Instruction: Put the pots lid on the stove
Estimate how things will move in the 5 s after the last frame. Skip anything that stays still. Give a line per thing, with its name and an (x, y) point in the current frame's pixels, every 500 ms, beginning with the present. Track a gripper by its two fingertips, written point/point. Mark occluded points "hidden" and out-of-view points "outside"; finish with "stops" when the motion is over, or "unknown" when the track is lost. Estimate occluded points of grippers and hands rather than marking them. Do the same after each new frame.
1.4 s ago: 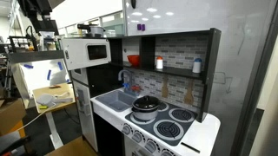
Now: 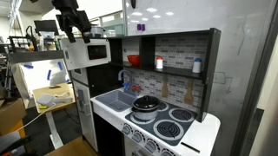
gripper: (88, 42)/(74, 42) (110, 52)/(95, 51) (126, 58)/(112, 57) (126, 57)/(111, 56) (126, 57)/(111, 56) (133, 63)/(118, 62) (142, 70)/(126, 68) (147, 79)/(131, 77) (151, 88)/(135, 84) (154, 91)/(138, 88) (154, 94)/(139, 91)

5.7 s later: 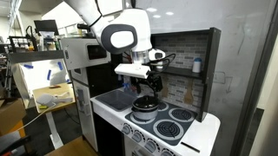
black pot lid: (146, 103) (146, 103) (146, 103) (146, 103) (146, 103) (146, 103) (147, 103) (148, 102) (149, 98) (151, 100) (161, 106)
gripper: (156, 97)/(140, 94) (156, 98)/(140, 94) (156, 98)/(140, 94) (155, 98)/(140, 94) (155, 98)/(139, 95) (152, 100)/(141, 97) (149, 100)/(144, 98) (152, 99)/(146, 98) (152, 94)/(146, 94) (155, 96)/(149, 95) (161, 100)/(154, 99)

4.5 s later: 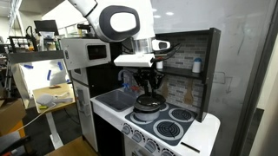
black pot lid: (151, 100) (161, 105) (170, 111) (176, 117) (176, 123) (172, 130) (168, 132) stops
gripper: (155, 96)/(148, 95) (161, 100)/(154, 99) (174, 106)/(166, 105) (183, 113)/(175, 110) (182, 119)/(175, 116) (177, 127)/(170, 123) (172, 129)/(165, 125) (172, 129)/(165, 125) (178, 131)/(163, 121) (175, 120)/(156, 109) (156, 112)/(138, 100)

